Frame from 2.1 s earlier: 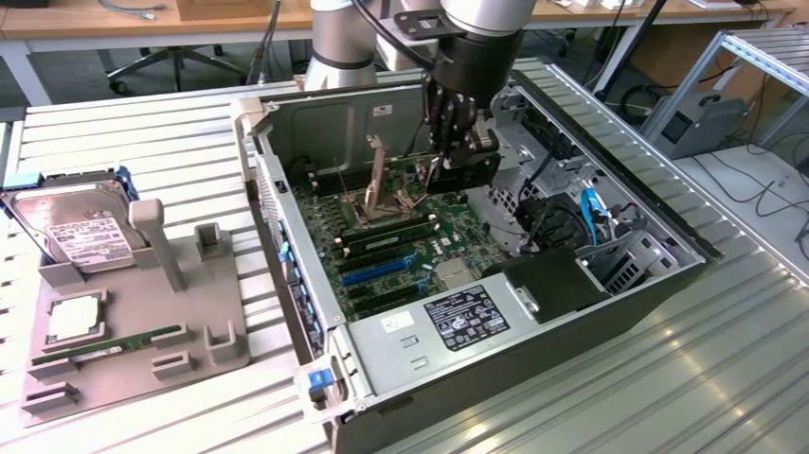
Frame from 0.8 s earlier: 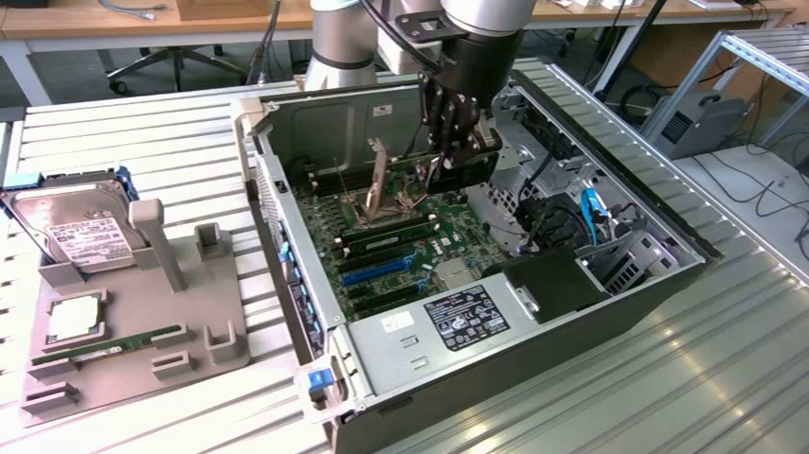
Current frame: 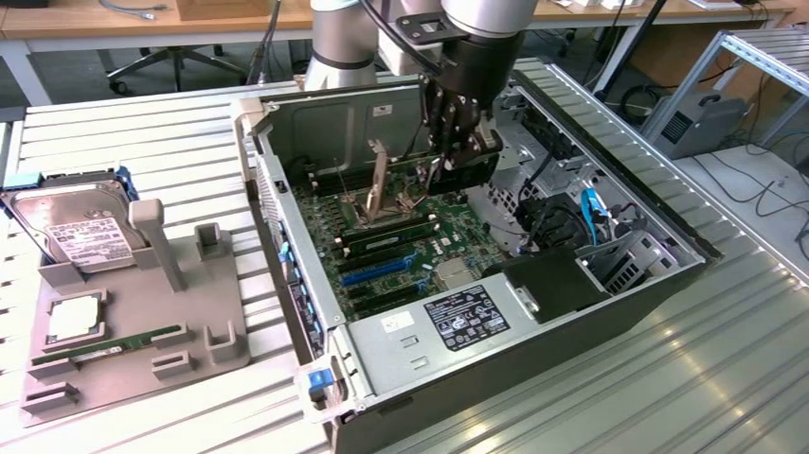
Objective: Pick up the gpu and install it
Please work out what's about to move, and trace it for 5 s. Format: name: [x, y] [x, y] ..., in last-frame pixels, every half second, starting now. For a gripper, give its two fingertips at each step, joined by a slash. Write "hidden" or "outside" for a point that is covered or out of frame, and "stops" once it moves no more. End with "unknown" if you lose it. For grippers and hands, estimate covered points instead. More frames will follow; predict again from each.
graphics card with metal bracket: [435, 182] [436, 184] [436, 187] [437, 188] [437, 189] [437, 190] [437, 190] [436, 194] [434, 199] stops
gripper: [436, 167]/[443, 177] [437, 169]/[443, 179] [437, 171]/[444, 181] [437, 173]/[444, 183] [437, 174]/[444, 184] [437, 174]/[443, 185] [436, 175]/[443, 185] [435, 179]/[442, 189] [433, 185]/[440, 195] stops

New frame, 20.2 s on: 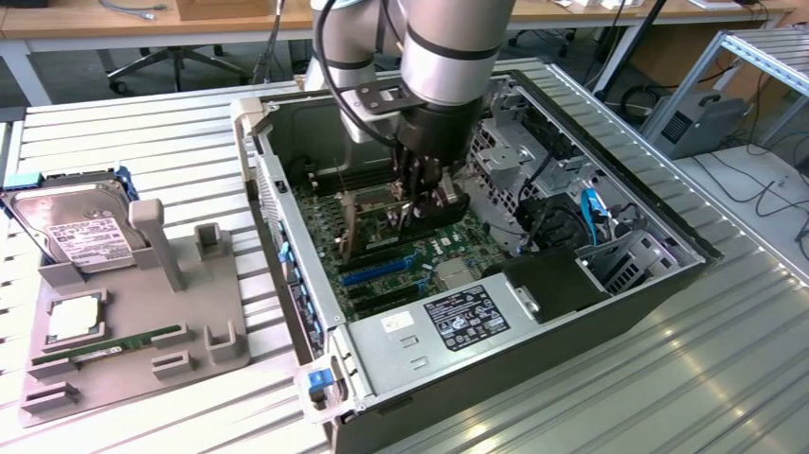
graphics card with metal bracket: [407, 224] [406, 225] [402, 227] [398, 228] [397, 229] [395, 230] [394, 231] [392, 233] stops
gripper: [408, 210]/[414, 221] [406, 211]/[412, 222] [403, 212]/[409, 223] [399, 214]/[405, 225] [397, 215]/[403, 226] [396, 216]/[401, 227] [395, 217]/[401, 228] [393, 218]/[399, 229] [392, 219]/[398, 230] stops

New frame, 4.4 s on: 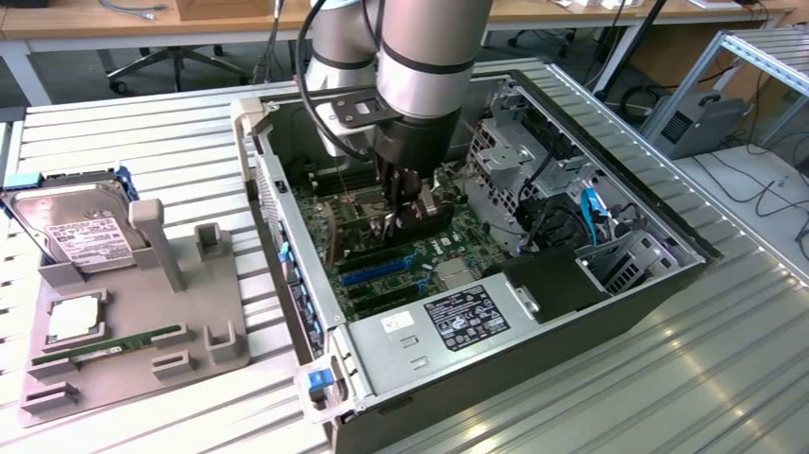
graphics card with metal bracket: [391, 235] [389, 236] [388, 238] [388, 239] [386, 242] [384, 245] [382, 247] [381, 250] [380, 253] stops
gripper: [391, 220]/[397, 231] [390, 223]/[396, 234] [390, 224]/[396, 235] [390, 226]/[395, 237] [385, 229]/[391, 240] [384, 232]/[389, 243] [383, 235]/[388, 246] [382, 237]/[387, 249] [381, 240]/[386, 251] [379, 242]/[384, 253] [376, 244]/[380, 256]

